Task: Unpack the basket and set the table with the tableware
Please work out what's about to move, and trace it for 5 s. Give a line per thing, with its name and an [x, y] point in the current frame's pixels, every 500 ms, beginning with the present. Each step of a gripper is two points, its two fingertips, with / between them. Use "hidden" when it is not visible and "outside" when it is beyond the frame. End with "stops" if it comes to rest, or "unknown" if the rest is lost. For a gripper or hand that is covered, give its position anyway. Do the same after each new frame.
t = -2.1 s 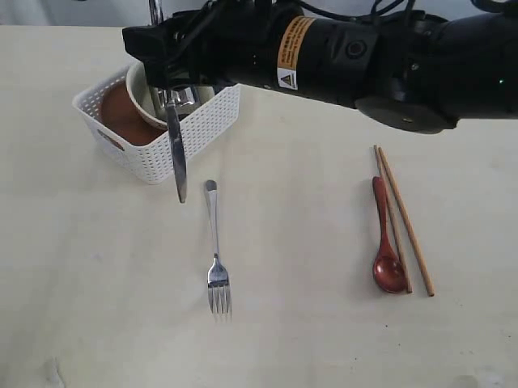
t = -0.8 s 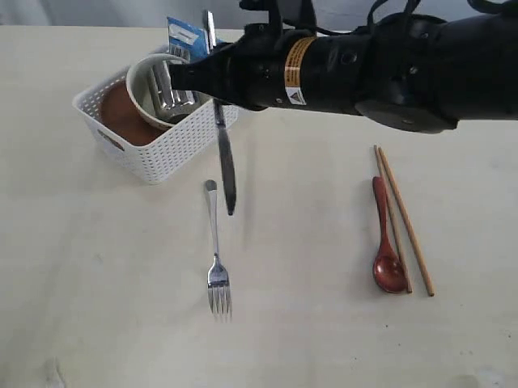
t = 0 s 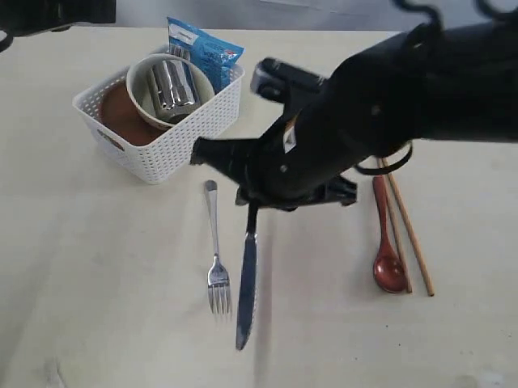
steel table knife: [250, 251] [171, 283] [167, 281] [173, 280] [182, 279] stops
robot's left gripper: outside outside outside outside outside outside outside [96, 9]/[119, 14] [37, 18]/[95, 17] outside/[20, 19] outside/[20, 19]
robot's right gripper: [239, 197]/[250, 200] [163, 243]/[173, 245] [159, 243]/[169, 245] [166, 239]/[176, 240] [163, 230]/[190, 235] [182, 211]/[207, 218] [187, 175]/[217, 179] [330, 86]/[361, 81] [219, 46]/[266, 35] [150, 75]/[199, 65] [144, 87]/[191, 80]

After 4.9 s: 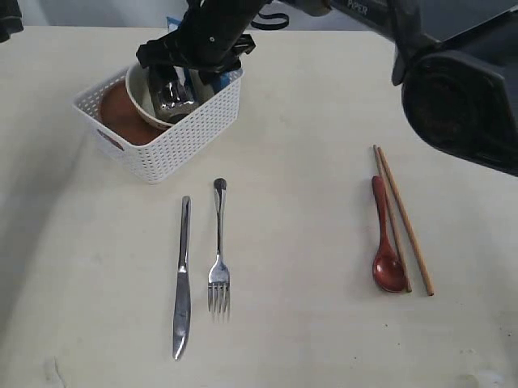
steel cup: [173, 88] [174, 89] [174, 87] [192, 66] [214, 58] [253, 66] [253, 91] [260, 109] [257, 118] [256, 121] [253, 125]
robot's left gripper: outside/[20, 19] outside/[20, 19] outside/[20, 20] outside/[21, 22] [26, 17]/[50, 21] [88, 21]/[88, 21] [154, 44]/[154, 44] [200, 56]/[200, 56] [213, 84]/[237, 99] [239, 104]/[259, 119] [262, 129]/[274, 140]
robot's right gripper: [148, 87]/[195, 79] [140, 85]/[186, 81] [144, 94]/[186, 90] [157, 65]/[201, 58] [174, 50]/[222, 33] [228, 88]/[277, 55] [239, 115]/[287, 74] [244, 135]/[290, 94] [238, 144]/[281, 99] [238, 148]/[280, 103] [239, 155]/[280, 109]

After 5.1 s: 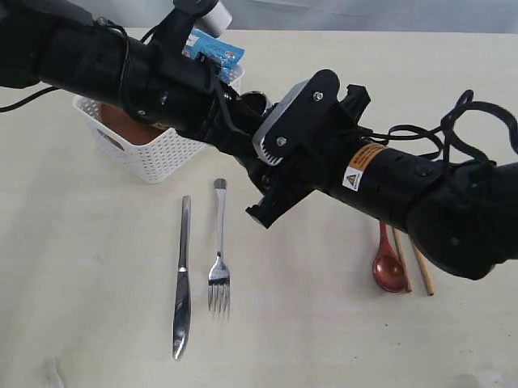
steel cup: [253, 126] [250, 122] [241, 116] [226, 129] [220, 133] [211, 133] [193, 124] [206, 128] stops
white perforated basket: [159, 116] [159, 116] [159, 116] [159, 116] [159, 116] [153, 111] [136, 98] stops
white bowl: [169, 91] [169, 91] [169, 91] [169, 91] [169, 91] [162, 87] [144, 76] stops
blue snack bag: [203, 58] [203, 58] [203, 58] [203, 58] [203, 58] [197, 56] [180, 48] stops
brown round plate: [142, 115] [142, 115] [142, 115] [142, 115] [142, 115] [137, 110] [120, 98] stops
robot's left gripper: [268, 134]/[271, 136] [269, 132]/[272, 134] [253, 115]/[255, 117] [234, 129]/[236, 131] [238, 140]/[240, 142] [230, 141]/[233, 143] [208, 125]/[210, 127] [223, 131]/[225, 133] [213, 133]/[232, 146] [206, 93]/[236, 114] [133, 26]/[171, 39]
robot's right gripper: [238, 156]/[278, 111] [238, 154]/[278, 110] [251, 141]/[297, 104] [272, 194]/[317, 156] [295, 225]/[340, 182] [303, 211]/[351, 168] [303, 206]/[351, 164] [303, 204]/[351, 162] [303, 206]/[351, 165] stops

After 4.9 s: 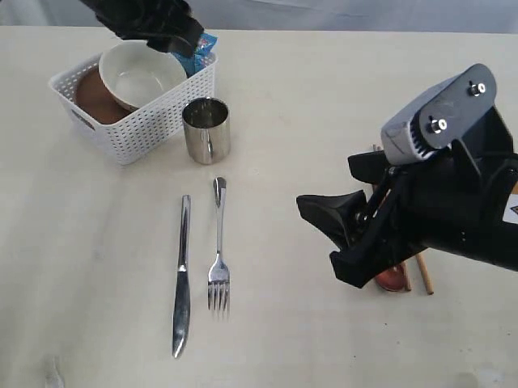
white bowl: [142, 76] [142, 76] [142, 76] [144, 73] [144, 62] [161, 48] [277, 126] [309, 207] [312, 222] [312, 223] [309, 226]
robot's left gripper: [157, 36]/[193, 53] [101, 39]/[138, 47] [100, 53]/[136, 60] [117, 68]/[120, 68] [112, 45]/[115, 45] [117, 19]/[120, 20] [250, 104]/[252, 105] [280, 176]/[283, 178] [280, 202]/[282, 203] [280, 202]/[283, 203] [265, 203]/[292, 216]
robot's right gripper: [303, 206]/[352, 167] [303, 206]/[352, 167] [305, 219]/[353, 180] [305, 219]/[353, 179] [304, 216]/[353, 177] [306, 202]/[356, 165] [350, 165]/[403, 145] [365, 159]/[419, 144] [364, 167]/[417, 153] [363, 168]/[417, 154] [361, 183]/[413, 168]

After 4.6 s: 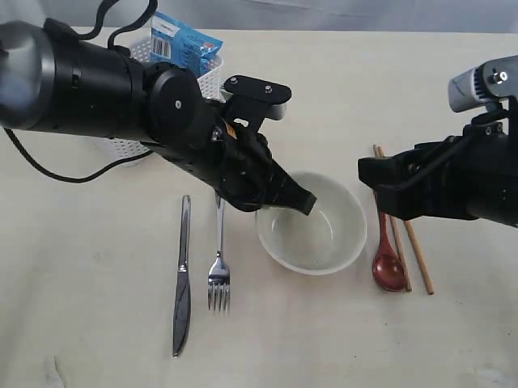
blue snack bag: [184, 53] [184, 53] [184, 53] [184, 53] [184, 54] [183, 59] [185, 61] [213, 49] [247, 34] [289, 104] [297, 127]
robot's left gripper: [280, 202]/[283, 203] [259, 198]/[292, 213] [193, 46]/[240, 65] outside [153, 34]/[195, 25] [154, 44]/[195, 35] [168, 42]/[182, 39] [173, 16]/[174, 15] outside [290, 75]/[291, 75] [269, 81]/[308, 87]
robot's right gripper: [363, 170]/[416, 155] [361, 183]/[413, 168] [361, 184]/[413, 169] [363, 168]/[417, 155] [364, 168]/[417, 154] [364, 170]/[417, 155] stops

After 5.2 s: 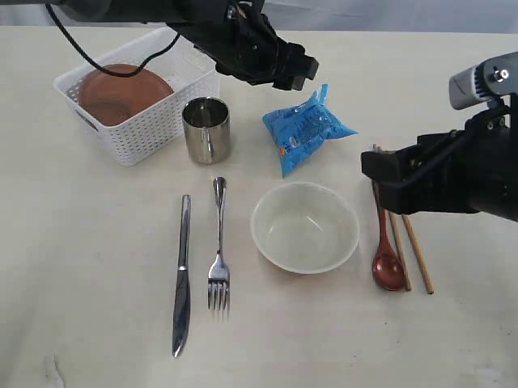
blue snack bag: [304, 130] [304, 130] [298, 130] [291, 130] stops
brown round plate: [125, 99] [125, 99] [125, 99] [125, 99] [125, 99] [125, 99] [125, 99] [125, 99] [121, 99] [128, 92] [147, 40]
robot's left gripper: [263, 75]/[305, 85] [200, 34]/[202, 34] [166, 48]/[167, 49] [165, 42]/[166, 42] [143, 62]/[143, 62] [55, 67]/[77, 68] [62, 69]/[107, 74] [69, 87]/[112, 92] [80, 96]/[117, 101] [94, 82]/[107, 83] [80, 11]/[85, 12]
robot's right gripper: [366, 163]/[419, 147] [348, 88]/[349, 88] [316, 123]/[316, 123] [305, 137]/[305, 137] [364, 55]/[364, 55] [394, 26]/[394, 26] [394, 32]/[394, 32] [394, 32]/[394, 32] [394, 32]/[394, 32] [394, 32]/[394, 32] [393, 44]/[393, 43]

